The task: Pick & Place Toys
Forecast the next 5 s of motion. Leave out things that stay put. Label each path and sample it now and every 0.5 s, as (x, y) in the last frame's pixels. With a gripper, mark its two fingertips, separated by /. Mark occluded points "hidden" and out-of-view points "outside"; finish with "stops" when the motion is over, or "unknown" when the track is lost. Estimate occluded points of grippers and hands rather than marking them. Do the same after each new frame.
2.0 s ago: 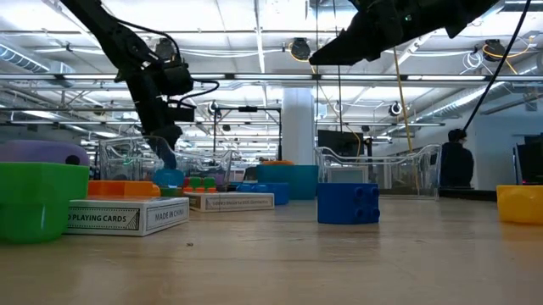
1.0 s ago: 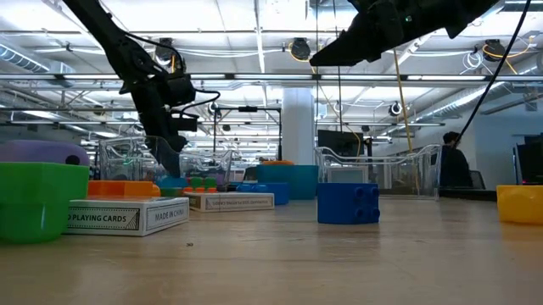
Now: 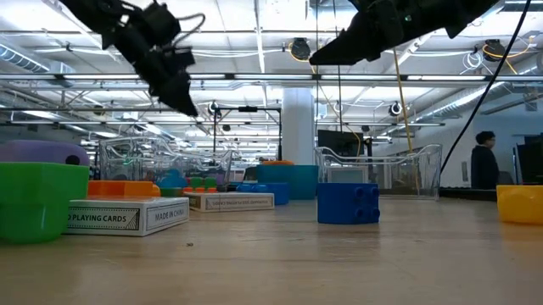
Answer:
robot's left gripper: (192, 112)/(199, 113) (213, 81)/(218, 78) (221, 71)/(226, 67) (228, 58)/(232, 53) (231, 53)/(233, 46) (219, 67)/(216, 58) (190, 91)/(185, 79) (177, 102)/(174, 89) (165, 133)/(149, 124) (136, 160)/(101, 156) (143, 178)/(113, 179)

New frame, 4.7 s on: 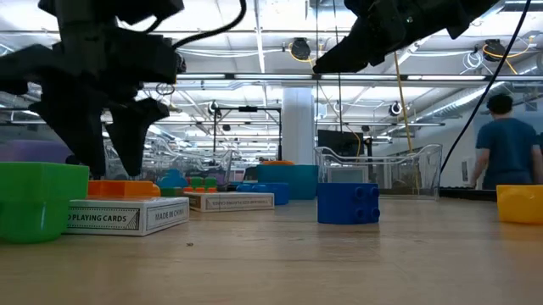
orange toy block: (123, 190) (123, 190) (124, 189) (126, 189) (131, 188) (156, 154) (187, 111) (217, 76) (240, 73) (263, 71) (282, 67)
robot's left gripper: (138, 176)/(105, 176) (144, 178)/(115, 178) (134, 198)/(101, 201) (135, 199)/(111, 202) (139, 199)/(117, 200) (152, 167)/(133, 164) (204, 91)/(193, 92) (223, 74)/(218, 81) (258, 52)/(257, 61) (283, 64)/(282, 74) (278, 65)/(277, 77)
robot's right gripper: (317, 64)/(315, 70) (317, 64)/(315, 70) (317, 64)/(315, 70) (317, 64)/(315, 70) (317, 64)/(315, 70) (317, 64)/(315, 70) (316, 61)/(314, 68) (308, 48)/(307, 63) (304, 59)/(303, 76) (303, 42)/(301, 61) (302, 51)/(301, 67)

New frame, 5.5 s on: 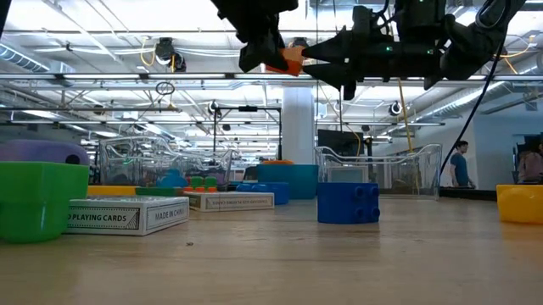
orange toy block: (286, 61) (293, 53) (293, 55) (291, 58) (284, 55) (242, 53) (207, 84) (225, 88) (253, 67) (271, 50) (288, 34)
robot's left gripper: (289, 56)/(289, 67) (299, 51)/(299, 60) (300, 52)/(300, 60) (294, 54)/(294, 64) (287, 51)/(287, 61) (242, 40)/(242, 47) (201, 84)/(202, 88) (228, 88)/(228, 90) (263, 39)/(262, 43) (284, 32)/(284, 38) (290, 29)/(290, 35)
robot's right gripper: (302, 53)/(303, 68) (302, 55)/(303, 70) (302, 57)/(303, 72) (302, 56)/(303, 71) (307, 57)/(309, 72) (311, 57)/(311, 71) (311, 57)/(311, 72) (311, 57)/(311, 70) (312, 47)/(311, 62) (314, 42)/(309, 63) (315, 29)/(307, 58)

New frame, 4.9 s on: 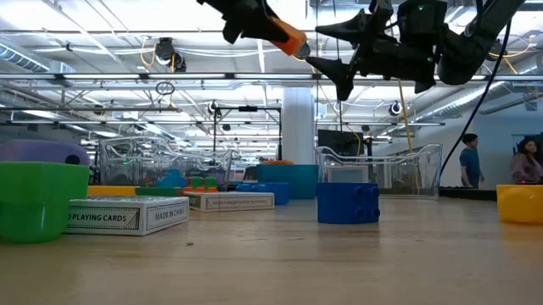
orange toy block: (286, 36) (298, 29) (306, 25) (307, 25) (307, 25) (306, 31) (302, 57) (293, 68) (289, 71) stops
robot's left gripper: (287, 32)/(288, 38) (299, 25)/(301, 31) (307, 21)/(309, 28) (306, 20)/(309, 28) (301, 12)/(307, 19) (297, 26)/(299, 25) (295, 17)/(296, 11) (301, 26)/(302, 16) (310, 53)/(310, 45) (309, 68)/(311, 62) (309, 69)/(310, 66)
robot's right gripper: (315, 31)/(307, 59) (316, 15)/(305, 46) (315, 10)/(306, 36) (312, 19)/(307, 33) (311, 25)/(307, 37) (307, 49)/(304, 58) (307, 53)/(304, 62) (295, 77)/(295, 81) stops

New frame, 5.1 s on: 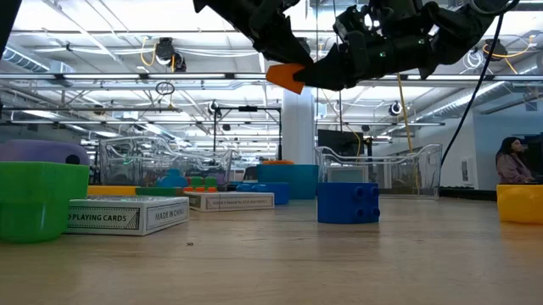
orange toy block: (290, 74) (273, 61) (252, 54) (216, 76) (192, 115) (188, 136) (185, 156) (182, 173) (188, 178) (192, 181) (192, 181)
robot's left gripper: (309, 69)/(310, 66) (306, 64)/(306, 62) (267, 43)/(268, 41) (231, 73)/(233, 72) (203, 110)/(207, 109) (189, 133)/(194, 132) (191, 155)/(196, 155) (196, 163)/(201, 163) (192, 165)/(200, 164) (198, 139)/(205, 138) (181, 79)/(187, 77)
robot's right gripper: (294, 75)/(294, 79) (293, 71)/(294, 76) (306, 65)/(306, 70) (310, 66)/(309, 73) (309, 62)/(309, 69) (309, 63)/(309, 70) (309, 61)/(309, 68) (309, 62)/(309, 69) (309, 62)/(309, 68) (309, 62)/(309, 68) (310, 67)/(310, 73)

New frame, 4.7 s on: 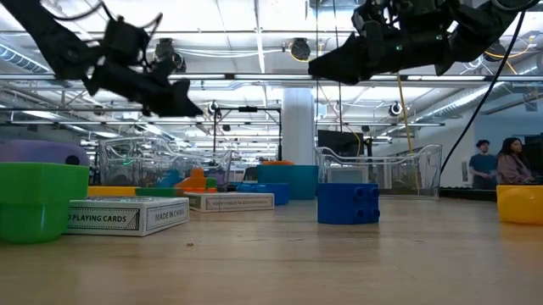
robot's left gripper: (196, 112)/(203, 110) (171, 72)/(176, 69) (183, 63)/(184, 56) (198, 32)/(194, 23) (217, 43)/(215, 37) (220, 52)/(218, 44) (199, 32)/(190, 20) (197, 50)/(189, 40) (195, 42)/(188, 31) (220, 38)/(217, 30) (240, 60)/(241, 54)
robot's right gripper: (309, 65)/(309, 72) (310, 67)/(310, 73) (310, 67)/(310, 73) (310, 67)/(309, 73) (310, 67)/(309, 73) (310, 67)/(309, 73) (310, 67)/(309, 73) (310, 67)/(309, 73) (310, 67)/(309, 73) (308, 59)/(308, 65) (307, 46)/(307, 53)

